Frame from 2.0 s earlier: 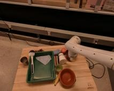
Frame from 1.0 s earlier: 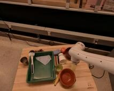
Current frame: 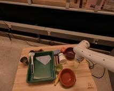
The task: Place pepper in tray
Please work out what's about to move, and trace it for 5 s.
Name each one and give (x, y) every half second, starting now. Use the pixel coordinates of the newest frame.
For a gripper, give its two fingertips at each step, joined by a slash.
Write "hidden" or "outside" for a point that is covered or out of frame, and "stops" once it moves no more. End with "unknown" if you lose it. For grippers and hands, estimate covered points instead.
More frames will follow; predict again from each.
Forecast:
green chili pepper: hidden hidden hidden hidden hidden (74, 76) (74, 76) (74, 76) (74, 74) (75, 72) (76, 68)
terracotta bowl: (68, 78) (68, 78) (68, 78) (68, 78) (67, 78) (67, 79) (66, 80) (66, 80) stops
robot's right gripper: (76, 67)/(81, 58) (76, 67)/(80, 58) (74, 68)/(79, 59) (71, 68)/(76, 59) (69, 69)/(73, 60) (69, 71)/(73, 61) (69, 72)/(73, 62) (69, 73)/(73, 64) (70, 70)/(71, 67) (71, 69)/(71, 68) (72, 64)/(72, 63)

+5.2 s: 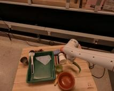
green chili pepper: (77, 65) (74, 57) (72, 54) (68, 53) (64, 53) (60, 52) (58, 52) (57, 53) (56, 53) (55, 54) (54, 54)
robot's right gripper: (72, 60)/(72, 59) (69, 53)/(69, 53) (64, 53)/(64, 53) (57, 55)/(57, 54) (55, 53)/(54, 52) (51, 53)/(50, 52) (55, 54)/(54, 53) (54, 54)/(54, 53) (52, 52)/(52, 51) (45, 49)/(45, 49) (36, 54)/(35, 53)

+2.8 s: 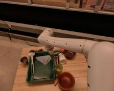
green chili pepper: (58, 52) (57, 53) (56, 53) (55, 54) (54, 54) (53, 55) (52, 55) (51, 56) (50, 56) (49, 57) (48, 57)
robot's right gripper: (53, 54)/(52, 53) (55, 54)/(55, 53) (54, 54)/(54, 53) (49, 50)/(48, 49) (39, 51)/(38, 51) (32, 58)/(32, 57) (37, 58)/(35, 56) (39, 57)/(39, 56) (42, 57)/(42, 57) (43, 58)/(42, 57) (44, 58)/(43, 57)

